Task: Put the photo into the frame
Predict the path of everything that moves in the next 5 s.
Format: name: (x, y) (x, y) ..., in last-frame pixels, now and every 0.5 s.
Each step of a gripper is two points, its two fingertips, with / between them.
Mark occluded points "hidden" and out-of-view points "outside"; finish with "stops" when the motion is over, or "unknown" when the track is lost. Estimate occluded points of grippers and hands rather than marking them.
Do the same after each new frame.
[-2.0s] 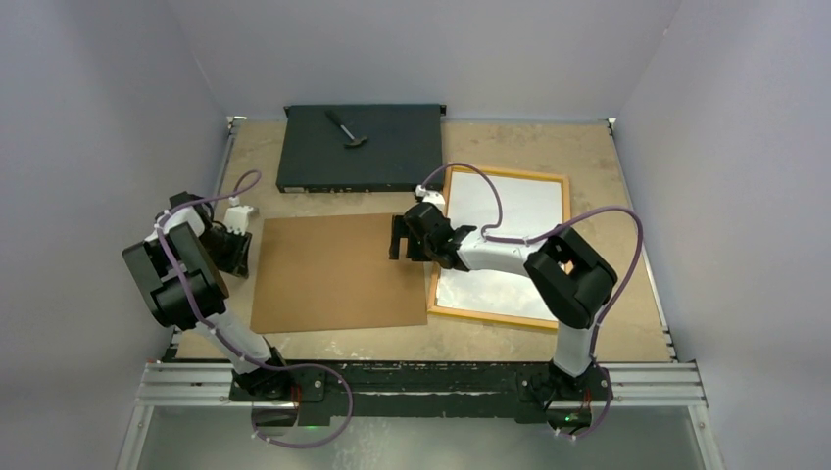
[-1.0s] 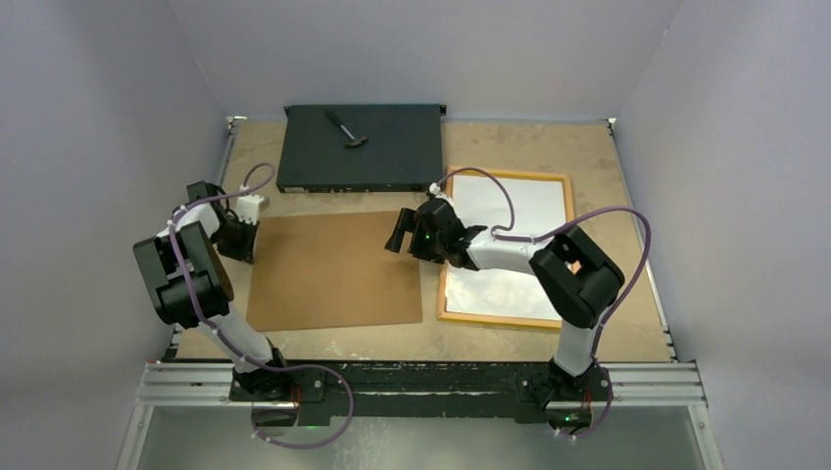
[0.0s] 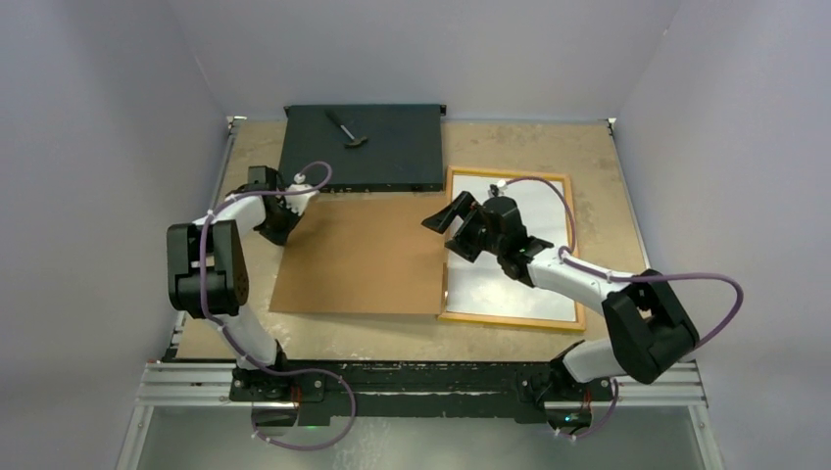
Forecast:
brown backing board: (364, 253) (385, 262) (387, 265) (388, 266) (386, 260) (391, 252) (382, 182) (406, 117) (428, 93) (411, 132) (394, 172)
robot's left gripper: (287, 245)/(288, 246) (308, 245)/(309, 246) (310, 245)/(311, 246) (310, 245)/(311, 246) (309, 246)/(310, 246) (316, 249)/(316, 249) (299, 167)/(319, 176) (285, 110)/(318, 119) (315, 114)/(337, 109) (325, 130)/(343, 119) (328, 151)/(346, 138)
robot's right gripper: (423, 223)/(443, 243) (451, 233)/(469, 255) (452, 240)/(473, 259) (452, 249)/(472, 266) (449, 247)/(459, 257) (437, 238)/(438, 239) (432, 173)/(432, 173) (442, 145)/(442, 145) (444, 150)/(444, 150) (405, 203)/(405, 203) (390, 223)/(390, 223)

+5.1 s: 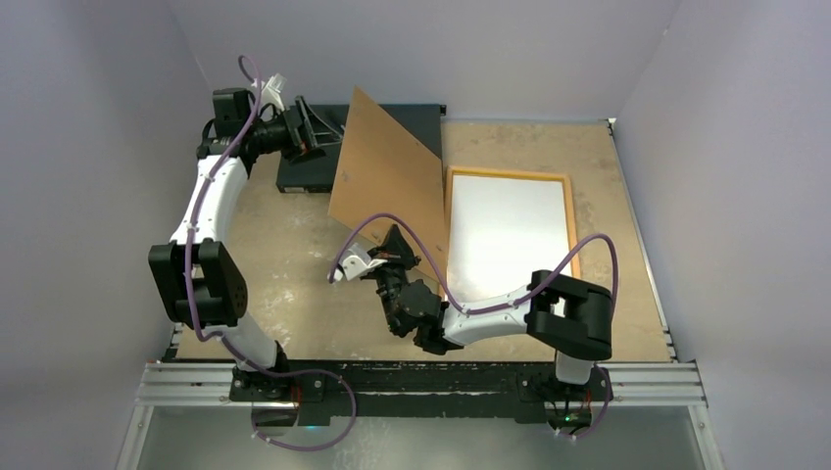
brown backing board: (390, 183) (384, 192) (374, 201) (367, 205) (361, 193) (351, 134) (348, 125) (364, 136) (382, 147) (399, 159) (466, 193)
robot's left gripper: (324, 150)/(343, 137) (309, 147)/(326, 131) (328, 167)/(344, 156) (338, 178)/(339, 177) (336, 162)/(336, 162) (317, 110)/(318, 109) (310, 103)/(311, 102) (312, 101)/(313, 101) (320, 110)/(320, 109) (339, 130)/(342, 124) (327, 182)/(346, 182)
robot's right gripper: (390, 224)/(390, 224) (386, 228)/(386, 228) (372, 239)/(372, 239) (359, 256)/(364, 250) (342, 273)/(363, 252) (328, 265)/(356, 231) (376, 180)/(396, 156) (421, 177)/(431, 168) (422, 163)/(427, 158) (439, 163)/(439, 163) (519, 177)/(519, 177)

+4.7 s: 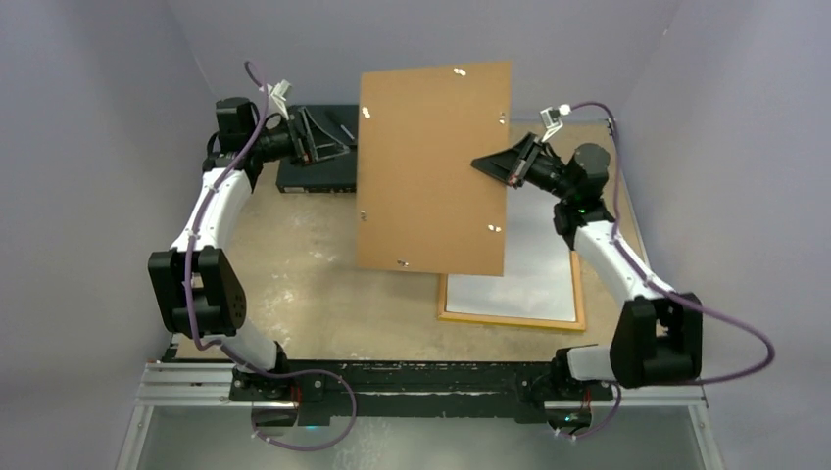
brown backing board: (432, 170) (498, 215) (511, 208) (516, 204) (511, 214) (507, 223) (506, 228) (505, 230) stops
robot's left gripper: (334, 153)/(347, 148) (325, 190)/(344, 195) (328, 198)/(344, 205) (326, 201)/(342, 209) (326, 202)/(341, 210) (326, 203)/(341, 211) stops
robot's right gripper: (475, 160)/(475, 160) (533, 199)/(533, 199) (550, 181)/(550, 181) (544, 186)/(544, 186) (538, 198)/(538, 198) (537, 201)/(537, 201) (535, 206)/(535, 206) (534, 205)/(538, 208) (526, 203)/(536, 207) (522, 204)/(551, 213) (530, 205)/(564, 217)

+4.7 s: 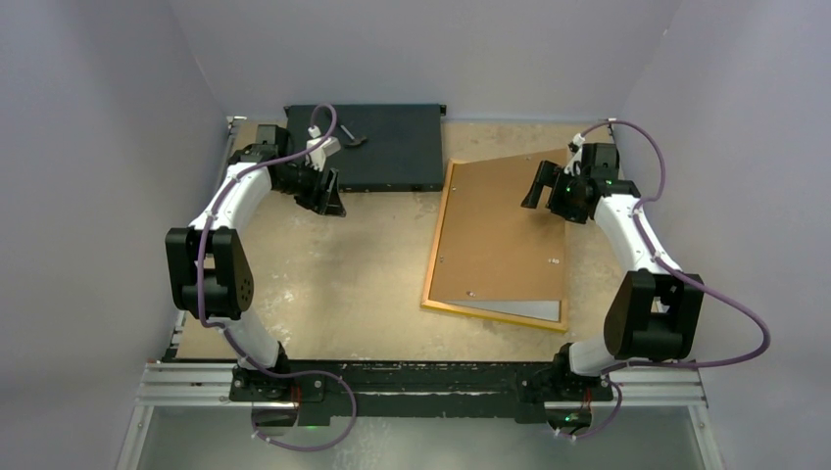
robot's left gripper: (331, 205)/(345, 212) (333, 206)/(348, 214) (344, 212)/(358, 221) (396, 235)/(410, 248) (419, 240)/(427, 246) (428, 259)/(433, 262) stops
robot's right gripper: (524, 204)/(556, 214) (534, 202)/(568, 215) (542, 196)/(574, 212) (541, 192)/(569, 212) (477, 200)/(494, 208) (453, 242)/(461, 245) (443, 251)/(452, 254) (438, 257)/(447, 260) (435, 258)/(443, 261) (432, 257)/(439, 260) (437, 255)/(445, 258)

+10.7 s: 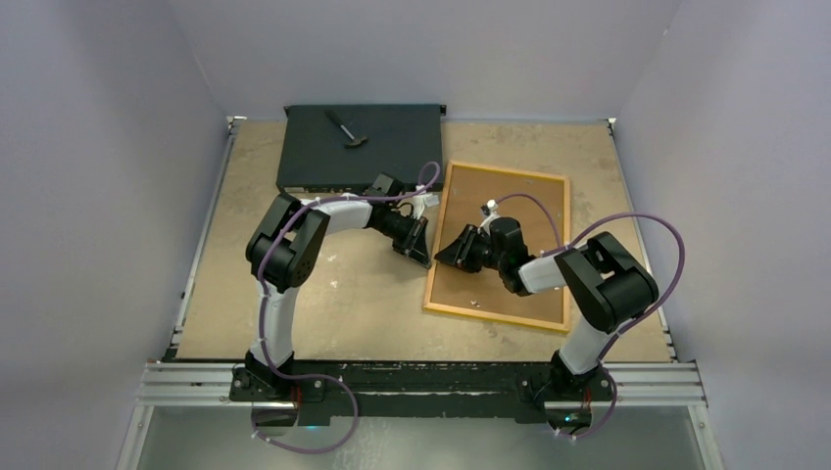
brown backing board: (500, 244) (499, 245) (500, 245) (500, 245) (500, 245) (500, 245) (500, 245) (500, 245) (500, 245) (503, 249) (513, 258)
wooden picture frame with white insert: (500, 244) (499, 245) (500, 245) (500, 245) (500, 245) (500, 245) (500, 245) (500, 245) (500, 245) (503, 249) (513, 258)
robot's left gripper: (431, 266)/(431, 266) (430, 267)/(431, 267) (429, 232)/(434, 235) (436, 219)/(441, 221) (440, 217)/(442, 218) (440, 218)/(443, 218) (440, 218)/(443, 218) (440, 218)/(443, 219) (440, 218)/(443, 219) (440, 219)/(442, 220) (447, 242)/(449, 242)
robot's right gripper: (435, 256)/(440, 258) (436, 252)/(442, 256) (472, 185)/(483, 192) (467, 184)/(478, 190) (454, 182)/(462, 186) (450, 185)/(457, 188) (447, 190)/(454, 192) (447, 189)/(453, 192) (444, 189)/(450, 192) (450, 184)/(461, 190) (488, 182)/(506, 193)

